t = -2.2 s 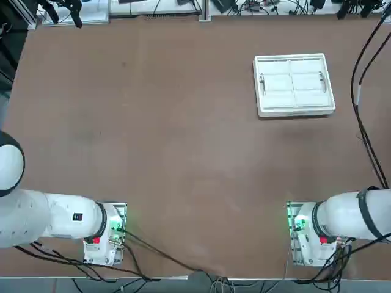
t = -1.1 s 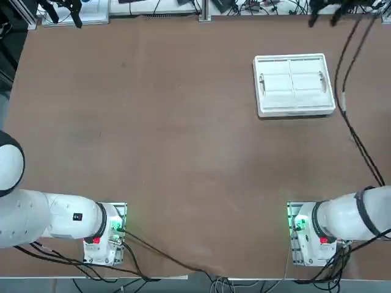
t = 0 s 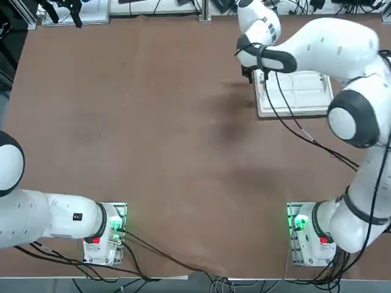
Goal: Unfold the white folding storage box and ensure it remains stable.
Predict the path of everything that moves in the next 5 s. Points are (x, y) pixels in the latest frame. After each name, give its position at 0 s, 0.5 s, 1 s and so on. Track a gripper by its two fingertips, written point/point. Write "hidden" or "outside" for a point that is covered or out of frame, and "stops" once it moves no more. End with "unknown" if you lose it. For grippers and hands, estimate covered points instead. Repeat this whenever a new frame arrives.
right gripper: (250, 83)/(266, 80) (248, 86)/(262, 83) (251, 87)/(263, 84) (252, 88)/(263, 85) (253, 88)/(263, 85) (254, 87)/(263, 85) (255, 87)/(262, 85) (256, 86)/(261, 85) stops

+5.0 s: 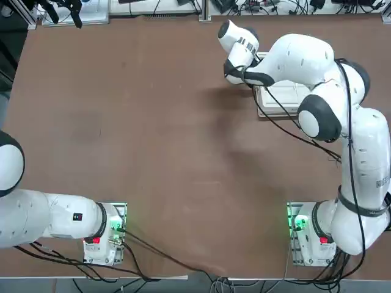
white folding storage box: (294, 84) (295, 83) (296, 82) (298, 78) (300, 76) (301, 73) (302, 70) stops
right gripper: (257, 83)/(261, 82) (257, 81)/(262, 80) (259, 78)/(263, 76) (261, 71)/(266, 70) (263, 67)/(267, 65) (264, 63)/(268, 61) (266, 57)/(270, 55) (268, 52)/(272, 50) stops

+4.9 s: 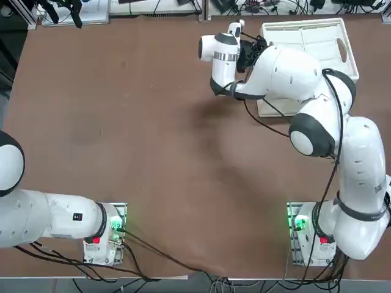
right gripper: (268, 53)/(272, 51) (269, 54)/(273, 52) (269, 55)/(273, 53) (269, 56)/(274, 54) (269, 56)/(274, 54) (269, 56)/(274, 54) (270, 56)/(274, 52) (271, 56)/(275, 51) (273, 56)/(276, 47) (275, 49)/(279, 35) (271, 43)/(281, 26)

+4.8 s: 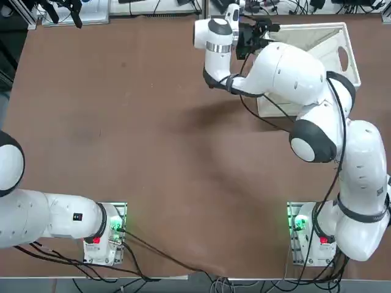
right gripper: (276, 43)/(280, 27) (266, 43)/(282, 24) (282, 31)/(289, 22) (291, 32)/(295, 28) (293, 46)/(298, 44) (286, 56)/(290, 56) (278, 66)/(282, 67) (272, 68)/(274, 71) (271, 66)/(273, 69) (271, 65)/(273, 68) (285, 71)/(289, 73)

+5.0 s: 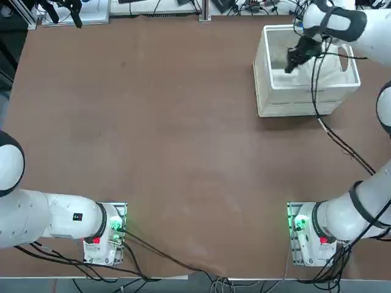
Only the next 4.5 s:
right gripper: (285, 71)/(289, 73) (304, 75)/(308, 75) (317, 78)/(321, 78) (324, 81)/(329, 79) (330, 83)/(334, 81) (324, 78)/(329, 77) (320, 56)/(327, 54) (329, 37)/(340, 35) (337, 25)/(357, 24) (346, 20)/(369, 19)

